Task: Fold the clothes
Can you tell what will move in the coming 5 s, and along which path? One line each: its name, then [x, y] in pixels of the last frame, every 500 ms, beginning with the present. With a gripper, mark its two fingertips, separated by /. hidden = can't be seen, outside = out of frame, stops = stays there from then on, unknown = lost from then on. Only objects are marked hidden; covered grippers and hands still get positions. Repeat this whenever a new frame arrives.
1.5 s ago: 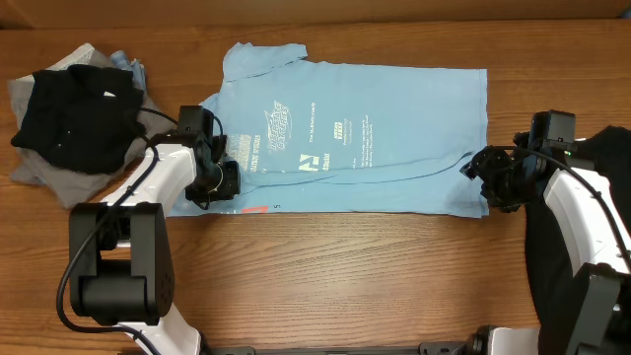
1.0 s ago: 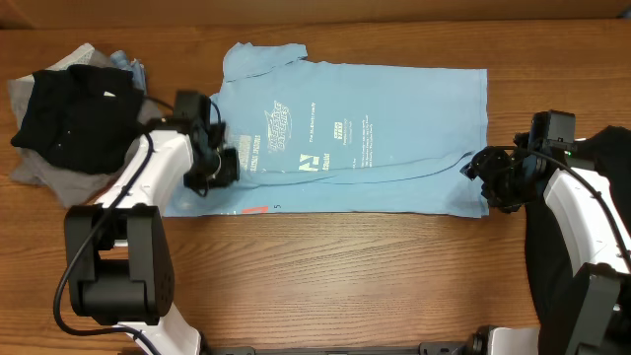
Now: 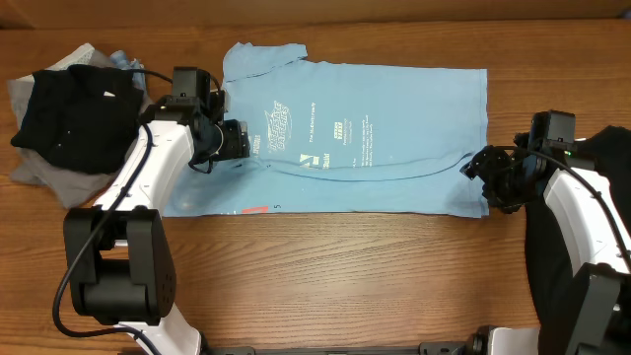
robot's left gripper: [218, 151]/[246, 146] [269, 153]/[269, 153] [289, 163]/[289, 163] [289, 163]/[289, 163] [288, 165]/[289, 165] [287, 168]/[288, 168] [284, 168]/[291, 169] [301, 173]/[301, 173] [312, 185]/[312, 185] [317, 160]/[317, 161] [299, 132]/[305, 134]
robot's right gripper: [461, 171]/[483, 192] [464, 176]/[470, 182] [446, 185]/[446, 186] [429, 172]/[429, 172] [425, 185]/[425, 185] [423, 174]/[423, 174] [423, 148]/[423, 148] [427, 154]/[427, 154] [428, 161]/[429, 161] [429, 163]/[429, 163] [446, 178]/[457, 188]

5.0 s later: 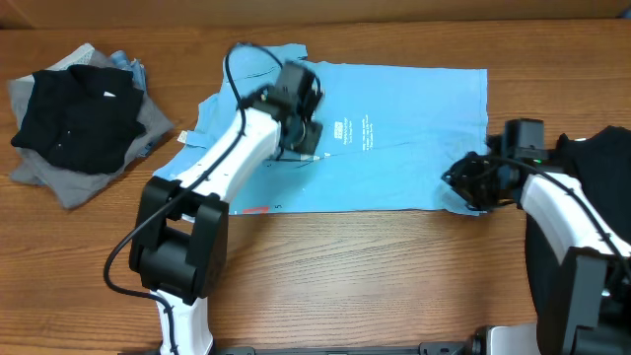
light blue printed t-shirt: [335, 137] [335, 137] [335, 137] [335, 137] [336, 138] [337, 138] [337, 138] [343, 145] [351, 154] [356, 160] [356, 160]
robot's left gripper: [299, 132]/[305, 134] [276, 115]/[295, 120] [230, 179]/[250, 180] [216, 197]/[236, 196] [216, 197]/[236, 196] [207, 207]/[239, 206] [196, 147]/[242, 145] [191, 136]/[240, 135] [157, 164]/[209, 155] [156, 208]/[200, 195] [161, 213]/[185, 205]
robot's right gripper: [446, 178]/[457, 188] [476, 198]/[486, 209] [472, 211]/[478, 217] [476, 211]/[476, 211] [489, 210]/[489, 210] [486, 190]/[511, 216] [473, 208]/[487, 223] [481, 237]/[482, 237] [501, 229]/[519, 249] [495, 196]/[514, 216] [495, 193]/[513, 214]

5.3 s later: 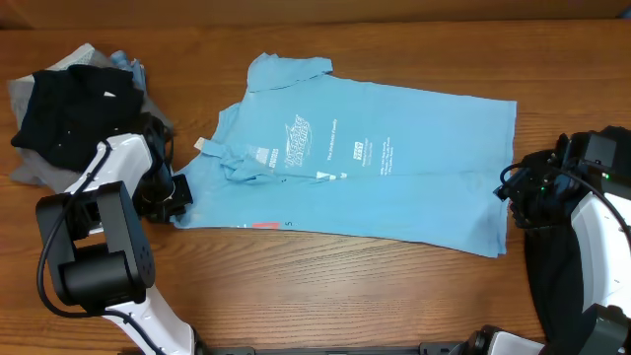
light blue printed t-shirt: [355, 161] [320, 175] stops
robot's left gripper: [170, 222]/[176, 220] [121, 252]/[140, 240] [140, 218]/[167, 200] [188, 189]/[215, 181] [200, 186]/[206, 184] [200, 190]/[220, 184] [209, 190]/[230, 187] [213, 192]/[222, 191] [226, 181]/[226, 181] [243, 169]/[243, 169] [224, 170]/[246, 169]

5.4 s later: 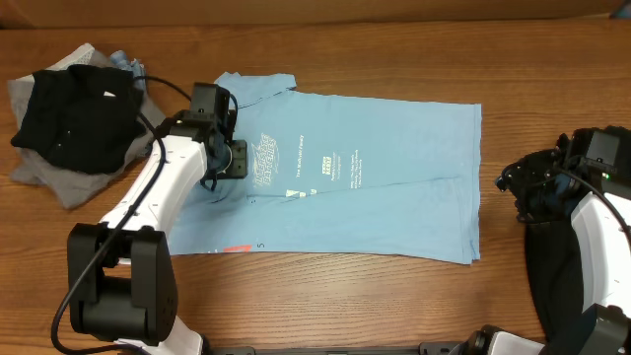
robot's left gripper: [221, 168]/[238, 167] [221, 175]/[240, 175] [223, 175]/[238, 175] [233, 173]/[233, 173] [259, 165]/[259, 165] [247, 170]/[269, 173] [195, 163]/[209, 161] [210, 181]/[222, 180] [201, 177]/[213, 175] [192, 185]/[218, 182] [193, 132]/[226, 129]
robot's right gripper: [495, 182]/[519, 207] [495, 182]/[519, 208] [495, 183]/[518, 209] [495, 183]/[518, 209] [495, 182]/[519, 208] [495, 182]/[519, 208] [494, 187]/[517, 212] [476, 224]/[487, 237] [469, 246]/[478, 257] [486, 255]/[486, 255] [503, 215]/[521, 237]

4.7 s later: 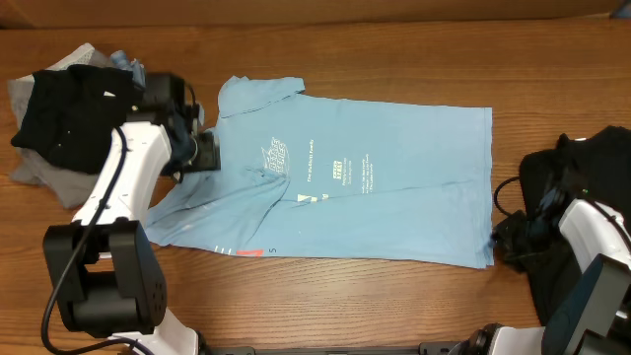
robot's left gripper: [185, 164]/[215, 160] [219, 108]/[248, 108] [243, 99]/[264, 100] [251, 104]/[268, 104] [257, 101]/[257, 101] [252, 104]/[270, 106] [250, 101]/[266, 103] [249, 100]/[262, 102] stops
robot's right gripper: [490, 245]/[503, 261] [511, 170]/[530, 192] [499, 152]/[515, 173] [498, 153]/[514, 173] [499, 153]/[515, 174] [500, 154]/[517, 175] stops

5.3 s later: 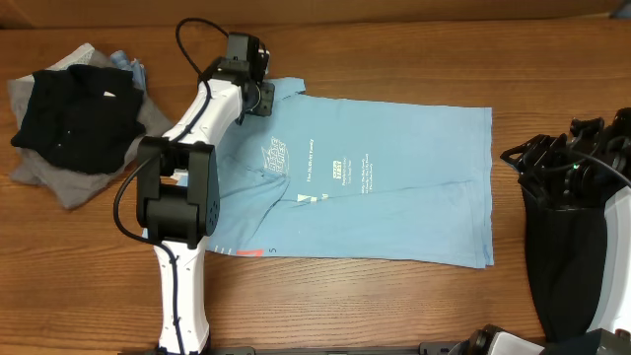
robot's left gripper: [251, 99]/[261, 100] [254, 101]/[258, 101] [253, 101]/[258, 102] [251, 100]/[259, 102] [248, 97]/[261, 99] [250, 99]/[259, 101] [255, 100]/[255, 100] [251, 80]/[251, 80] [237, 82]/[256, 85] [202, 99]/[215, 98] [226, 114]/[239, 109]
robot's right gripper: [501, 157]/[518, 178] [501, 157]/[518, 178] [501, 157]/[518, 178] [501, 157]/[518, 178] [501, 156]/[519, 177] [502, 156]/[519, 177] [502, 156]/[519, 177] [507, 145]/[525, 164] [502, 113]/[522, 129] [488, 118]/[509, 135] [487, 119]/[509, 136]

